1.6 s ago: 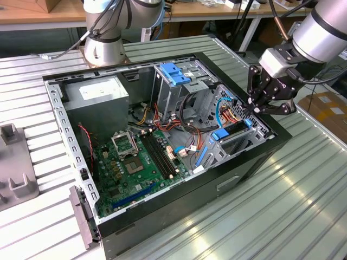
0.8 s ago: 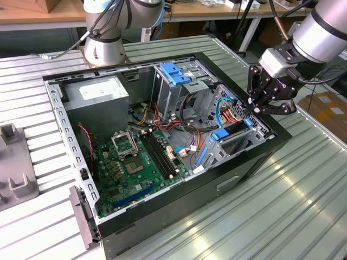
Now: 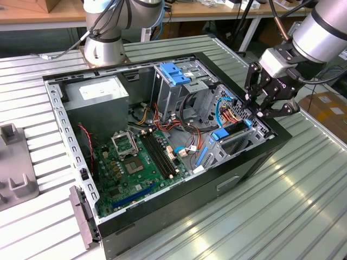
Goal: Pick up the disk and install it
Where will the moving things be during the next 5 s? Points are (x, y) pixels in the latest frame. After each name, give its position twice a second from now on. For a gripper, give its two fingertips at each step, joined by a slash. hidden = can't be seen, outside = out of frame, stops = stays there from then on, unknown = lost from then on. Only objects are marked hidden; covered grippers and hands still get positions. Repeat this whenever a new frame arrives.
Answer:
gripper: (247, 108)/(253, 117) (241, 96)/(247, 105) (235, 96)/(242, 105) (235, 95)/(242, 104) (235, 95)/(242, 104) (235, 95)/(241, 104) (233, 97)/(240, 106) (233, 98)/(240, 107) (235, 100)/(238, 104) stops

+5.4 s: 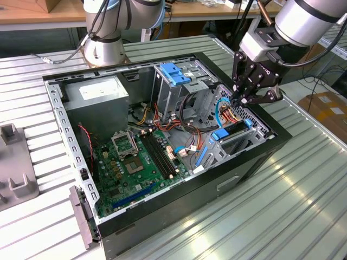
gripper: (235, 100)/(238, 104) (234, 99)/(239, 106) (234, 98)/(239, 105) (234, 98)/(239, 105) (236, 100)/(238, 103) (236, 100)/(238, 102) (237, 102)/(238, 104) (237, 107)/(239, 109) (240, 111)/(241, 113) (242, 115)/(243, 117) (241, 117)/(243, 119)

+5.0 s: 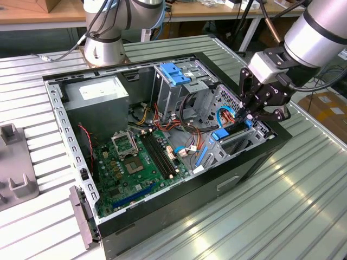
gripper: (241, 117)/(243, 119) (240, 118)/(242, 121) (240, 119)/(242, 122) (240, 120)/(241, 122) (240, 119)/(242, 122) (240, 119)/(241, 121) (239, 120)/(241, 122) (238, 121)/(240, 124) stops

